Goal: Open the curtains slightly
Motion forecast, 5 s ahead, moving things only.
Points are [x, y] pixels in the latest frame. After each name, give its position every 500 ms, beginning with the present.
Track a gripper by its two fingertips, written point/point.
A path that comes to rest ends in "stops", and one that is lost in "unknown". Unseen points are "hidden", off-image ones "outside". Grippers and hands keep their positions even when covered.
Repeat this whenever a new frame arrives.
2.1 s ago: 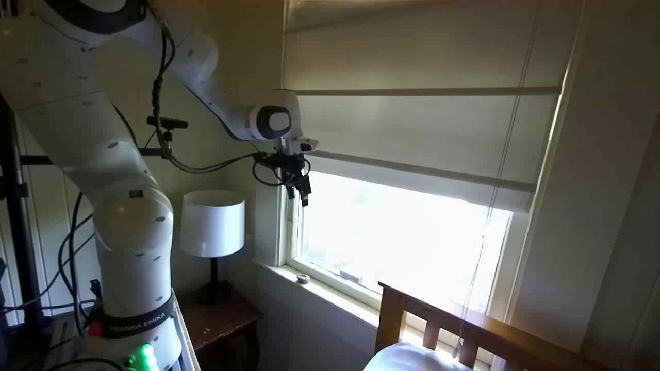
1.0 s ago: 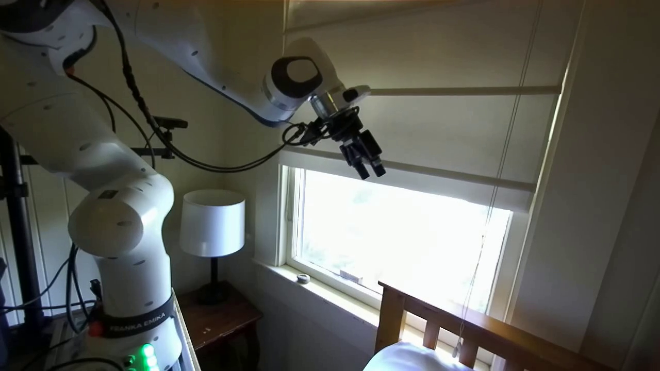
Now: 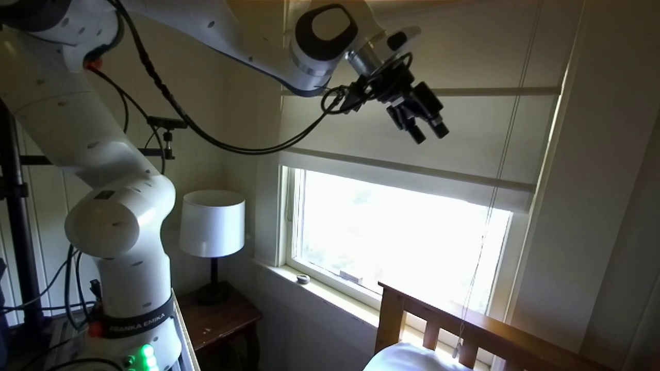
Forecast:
gripper: [443, 136]/[422, 142] [522, 78]/[483, 97] [525, 79]/[485, 98] [560, 37]/[514, 65] [551, 23]/[507, 49] [564, 30]/[519, 51] [553, 35]/[525, 48] [536, 36]/[533, 38] [540, 38]/[540, 38] [551, 40]/[550, 41] [538, 53]/[538, 54]

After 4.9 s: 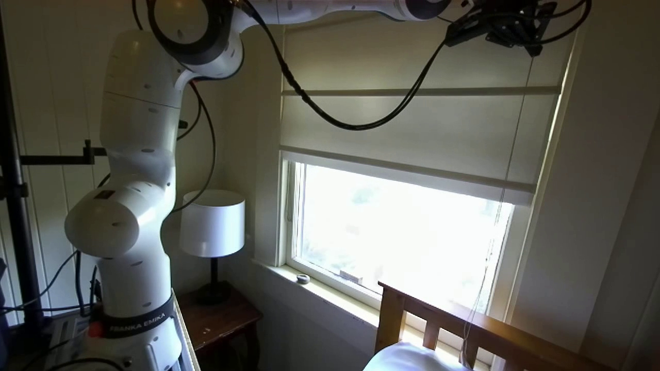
thin pull cord: [505, 181] [499, 181] [503, 181] [492, 181] [478, 181] [480, 181] [475, 181] [462, 181] [464, 181] [475, 181] [488, 181]
gripper: [539, 53]/[538, 53] [537, 55]/[536, 55] [541, 66]/[540, 66] [527, 86]/[526, 86] [504, 89]/[504, 89] [510, 88]/[510, 88] [501, 100]/[501, 100] [482, 100]/[481, 100] [482, 99]/[482, 98] [489, 100]/[489, 100] [530, 79]/[529, 79]

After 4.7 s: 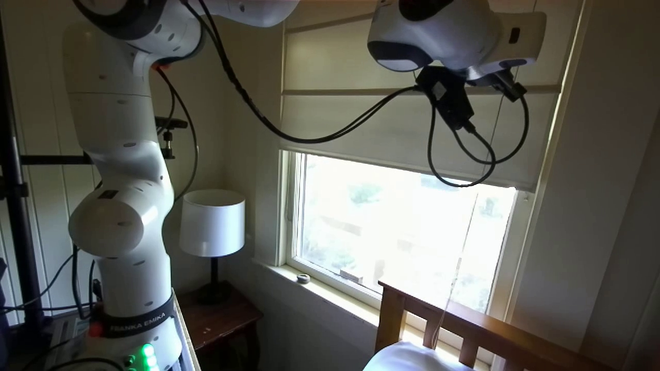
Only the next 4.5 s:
thin pull cord: [481, 181] [495, 181] [493, 181] [487, 181] [478, 181] [471, 181] [470, 181] [483, 181] stops
gripper: [509, 94]/[509, 94] [532, 69]/[532, 69] [523, 67]/[522, 67] [517, 88]/[517, 88] [496, 113]/[496, 113] [489, 126]/[489, 126] [479, 136]/[477, 135] [464, 231]/[456, 219] [455, 137]/[434, 127] [410, 106]/[390, 94]

